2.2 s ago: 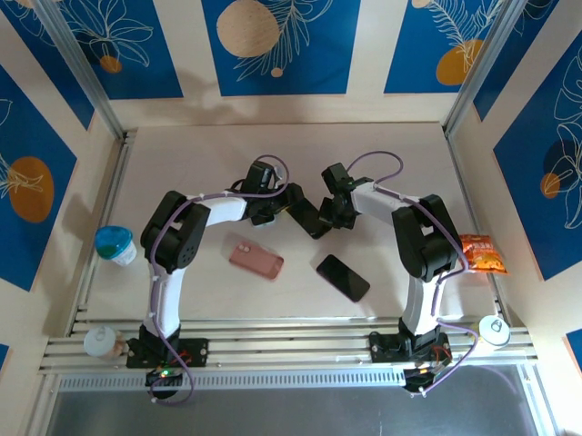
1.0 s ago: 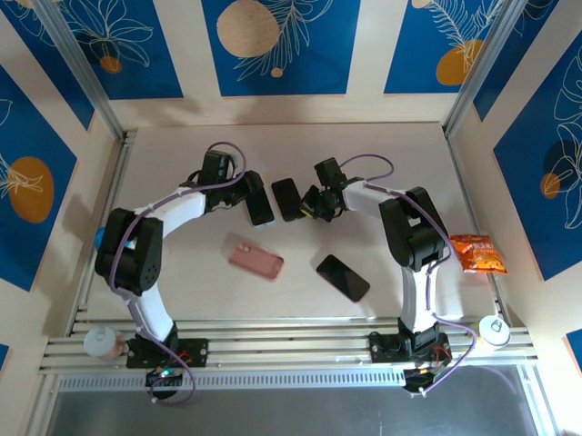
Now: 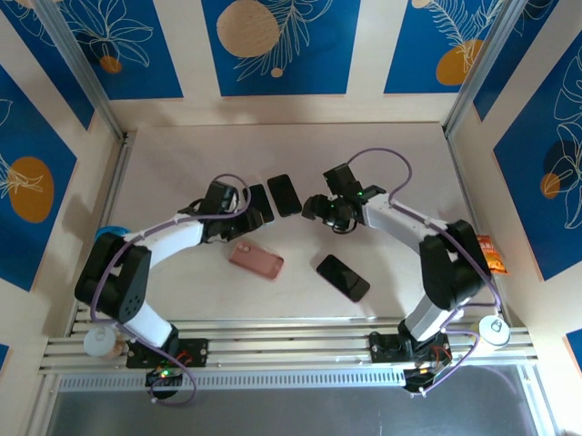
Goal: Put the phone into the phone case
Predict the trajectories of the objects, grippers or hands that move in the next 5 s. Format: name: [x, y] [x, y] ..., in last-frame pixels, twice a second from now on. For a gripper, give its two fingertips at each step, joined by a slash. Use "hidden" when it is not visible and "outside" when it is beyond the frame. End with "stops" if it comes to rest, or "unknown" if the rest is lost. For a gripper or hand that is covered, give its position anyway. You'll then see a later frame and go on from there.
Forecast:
black phone with purple edges: [343, 278] [343, 278] [342, 279] [337, 282] [334, 283] [337, 281] [347, 274] [357, 268] [362, 264] [359, 263] [356, 263]
robot's left gripper: [245, 229]/[260, 223] [250, 251]/[265, 246] [253, 249]/[267, 245] [253, 249]/[268, 245] [253, 249]/[268, 244] [252, 247]/[267, 243] [272, 249]/[286, 245] [287, 252]/[299, 248] [293, 250]/[305, 245] stops
robot's right gripper: [308, 214]/[327, 221] [330, 263]/[359, 265] [330, 272]/[361, 273] [321, 282]/[352, 282] [321, 285]/[352, 278] [325, 286]/[343, 280] [322, 279]/[340, 272] [317, 270]/[334, 265] [325, 262]/[351, 258] [347, 258]/[377, 262] [336, 265]/[366, 267]

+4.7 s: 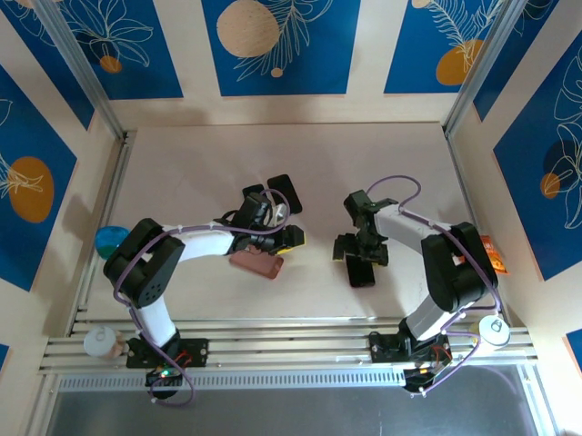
black phone with purple edges: [358, 263] [354, 263] [345, 260] [336, 257] [327, 255] [324, 254] [321, 252] [319, 244] [312, 218] [307, 195] [306, 193]
robot's left gripper: [294, 248]/[306, 243] [294, 248]/[306, 243] [293, 246]/[306, 242] [298, 241]/[310, 238] [305, 241]/[316, 237] [310, 240]/[319, 236] [314, 240]/[319, 238] [318, 236]/[319, 236] [306, 198]/[308, 197] [298, 186]/[299, 185] [295, 189]/[296, 188]
robot's right gripper: [342, 260]/[372, 263] [339, 265]/[366, 267] [341, 265]/[360, 265] [329, 259]/[348, 257] [319, 259]/[337, 257] [315, 260]/[333, 258] [311, 255]/[329, 253] [308, 256]/[332, 255] [318, 235]/[336, 246] [317, 207]/[326, 220] [316, 198]/[321, 208]

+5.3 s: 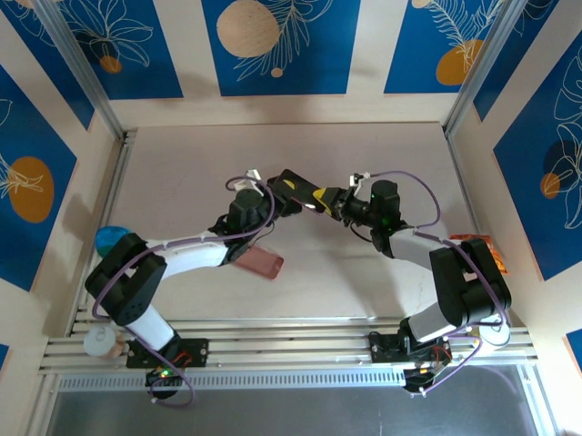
black phone with purple edges: [302, 192] [295, 201] [292, 214] [293, 244] [274, 260] [269, 252] [270, 250] [270, 252] [268, 251] stops
robot's left gripper: [291, 187]/[292, 185] [278, 199]/[285, 193] [255, 214]/[266, 208] [222, 235]/[237, 227] [221, 246]/[235, 238] [235, 245]/[247, 238] [234, 247]/[246, 240] [233, 255]/[245, 247] [232, 249]/[246, 242] [235, 249]/[248, 241] [240, 254]/[252, 246]
robot's right gripper: [316, 196]/[317, 198] [312, 195]/[312, 196] [309, 211]/[310, 212] [305, 236]/[307, 237] [284, 253]/[286, 254] [278, 244]/[279, 245] [280, 242]/[282, 243] [284, 244]/[285, 245] [278, 244]/[279, 245] stops

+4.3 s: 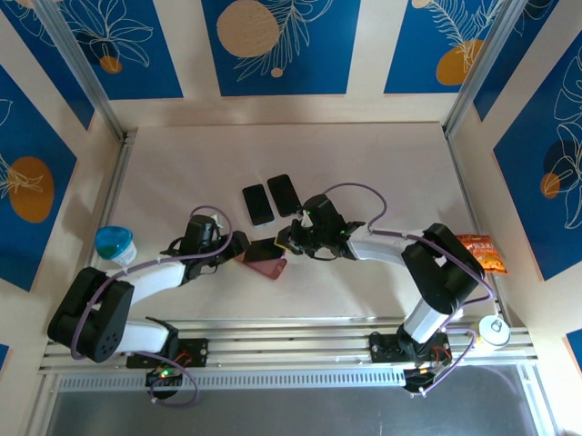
pink phone case: [260, 260] [262, 259] [263, 258] [265, 257] [265, 256] [266, 255] [267, 254] stops
robot's left gripper: [233, 248]/[246, 241] [237, 250]/[250, 243] [241, 255]/[253, 247] [236, 248]/[249, 240] [236, 254]/[250, 246] [239, 254]/[252, 245] [241, 258]/[255, 250] [241, 257]/[255, 249] [244, 255]/[257, 247] [247, 248]/[260, 241] [249, 245]/[263, 239]
robot's right gripper: [276, 242]/[278, 243] [277, 242]/[278, 243] [277, 243]/[278, 244] [275, 243]/[277, 244] [275, 244]/[277, 244] [274, 243]/[275, 244] [276, 244]/[277, 244] [274, 242]/[276, 243] [276, 245]/[290, 250] [275, 242]/[293, 248] [279, 241]/[300, 247]

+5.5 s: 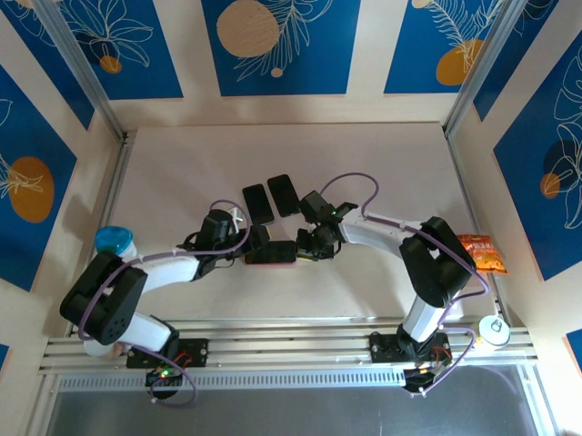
robot's left gripper: [256, 242]/[269, 235] [258, 244]/[271, 237] [257, 245]/[270, 238] [254, 248]/[268, 241] [252, 247]/[265, 240] [246, 249]/[261, 242] stops
robot's right gripper: [302, 256]/[302, 256] [298, 258]/[298, 258] [296, 258]/[296, 258] [296, 261]/[296, 261] [296, 263]/[296, 263] [295, 261]/[295, 261] [290, 258]/[290, 258] [288, 261]/[288, 261] [289, 264]/[289, 264] [288, 267]/[288, 267] [290, 256]/[290, 256]

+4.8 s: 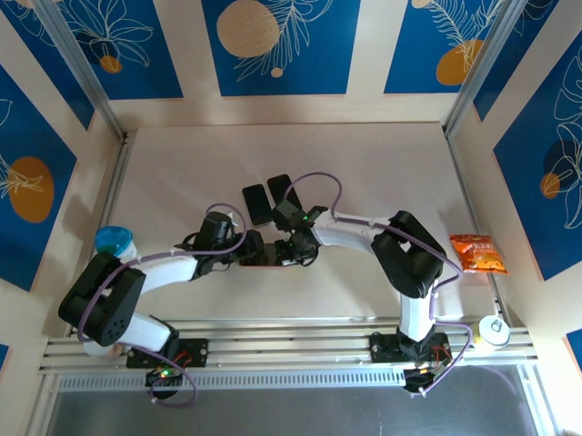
black phone with purple edges: [265, 254] [265, 254] [265, 254] [264, 255] [264, 255] [290, 255] [322, 243] [323, 243] [318, 227] [318, 205] [316, 198]
pink phone case: [265, 255] [265, 255] [265, 255] [264, 256] [264, 256] [290, 256] [322, 243] [323, 243] [318, 228] [318, 206] [316, 199]
robot's left gripper: [246, 248]/[260, 241] [246, 248]/[261, 241] [246, 248]/[261, 241] [246, 248]/[261, 241] [246, 248]/[261, 241] [277, 241]/[293, 238] [329, 220]/[343, 217] [313, 200]/[326, 195] [280, 203]/[293, 197] [275, 208]/[288, 201] [247, 216]/[271, 210]
robot's right gripper: [288, 264]/[288, 264] [286, 231]/[286, 231] [287, 243]/[287, 243] [288, 246]/[288, 246] [287, 251]/[287, 251] [313, 255]/[313, 255] [345, 272]/[345, 272] [329, 281]/[329, 281] [321, 265]/[321, 265] [318, 223]/[318, 223] [319, 212]/[327, 214]

